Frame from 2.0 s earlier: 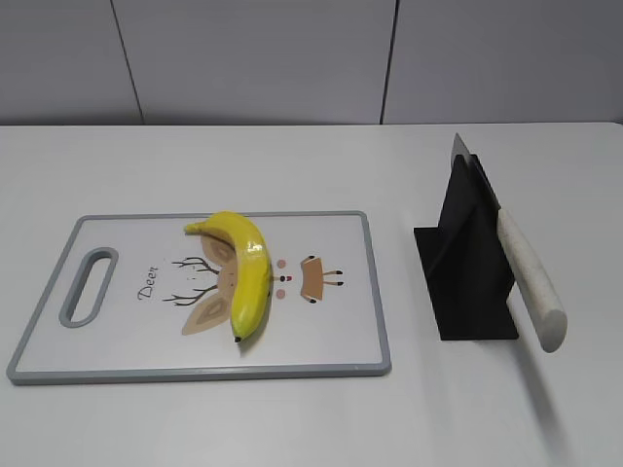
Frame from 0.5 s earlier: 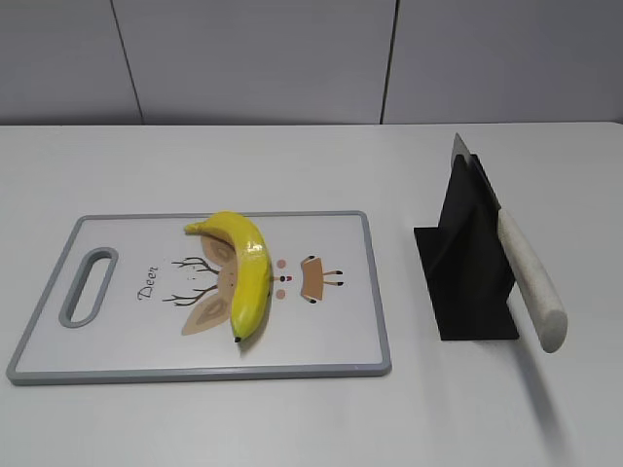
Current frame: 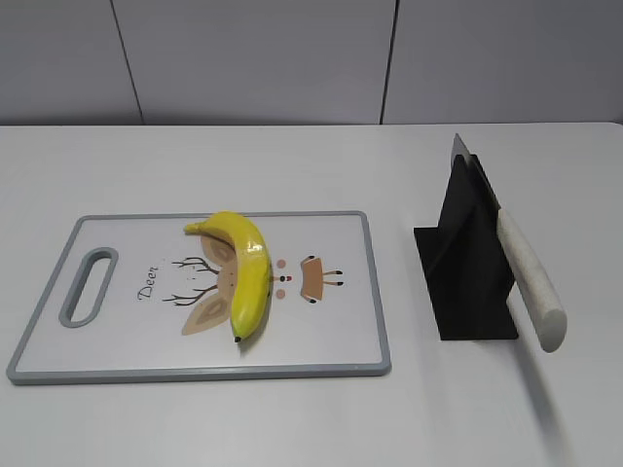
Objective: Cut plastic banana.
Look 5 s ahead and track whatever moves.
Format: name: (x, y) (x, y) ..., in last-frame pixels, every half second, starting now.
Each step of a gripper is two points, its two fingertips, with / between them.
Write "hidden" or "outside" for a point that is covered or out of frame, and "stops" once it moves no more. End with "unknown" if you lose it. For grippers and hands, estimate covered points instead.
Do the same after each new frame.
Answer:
knife with white handle: (506, 232) (506, 232) (506, 232) (506, 232) (506, 232) (506, 232) (506, 232) (516, 194) (519, 132) (461, 57) (358, 110)
robot's right gripper: outside outside outside (553, 272)/outside (506, 305)/(566, 301) (517, 310)/(537, 310) (516, 309)/(536, 310) (525, 282)/(546, 283) (528, 200)/(550, 201) (512, 126)/(527, 119) (476, 160)/(478, 147)

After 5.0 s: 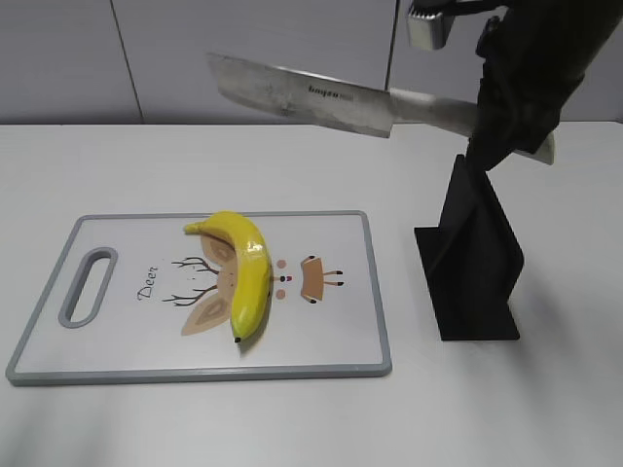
knife with white handle: (365, 107) (282, 142) (241, 166) (243, 166) (247, 166) (259, 221) (261, 241) (252, 188) (263, 175) (276, 167) (295, 146)
robot's left gripper: outside outside/(24, 37) (150, 104)/(145, 160) (162, 139)/(159, 175) (162, 160)/(162, 161) (178, 220)/(178, 221) (192, 248)/(192, 250) (163, 195)/(163, 196) (153, 163)/(153, 165) (152, 96)/(161, 159) (26, 57)/(84, 94)
robot's right gripper: (480, 157)/(483, 145) (402, 167)/(401, 155) (362, 189)/(360, 177) (364, 187)/(361, 175) (363, 184)/(362, 172) (363, 230)/(363, 217) (366, 260)/(366, 248) (361, 207)/(361, 194) (363, 179)/(364, 165) (376, 180)/(376, 168) (376, 167)/(382, 156)

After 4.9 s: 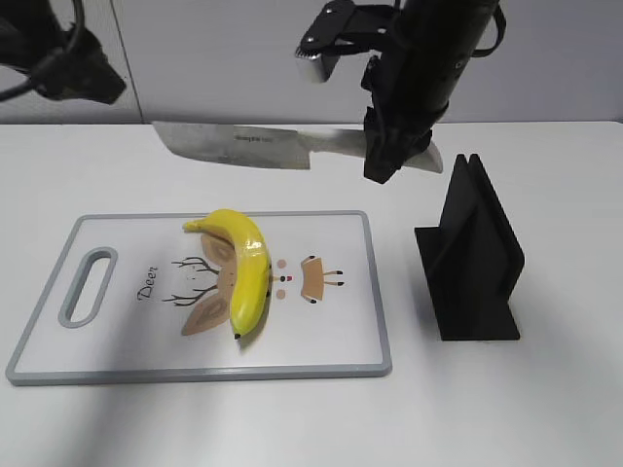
knife with white handle: (286, 148) (340, 136) (415, 133) (506, 146) (531, 179) (529, 201) (519, 220) (514, 227) (510, 231) (506, 234) (506, 234)
robot's left gripper: (61, 46)/(110, 93) outside outside outside outside stops
robot's right gripper: (376, 171)/(380, 160) (386, 162)/(399, 155) (436, 170)/(453, 167) (532, 201)/(554, 198) (550, 236)/(572, 235) (541, 262)/(562, 261) (534, 273)/(554, 273) (520, 286)/(547, 285) (497, 258)/(575, 243) (604, 366)/outside outside

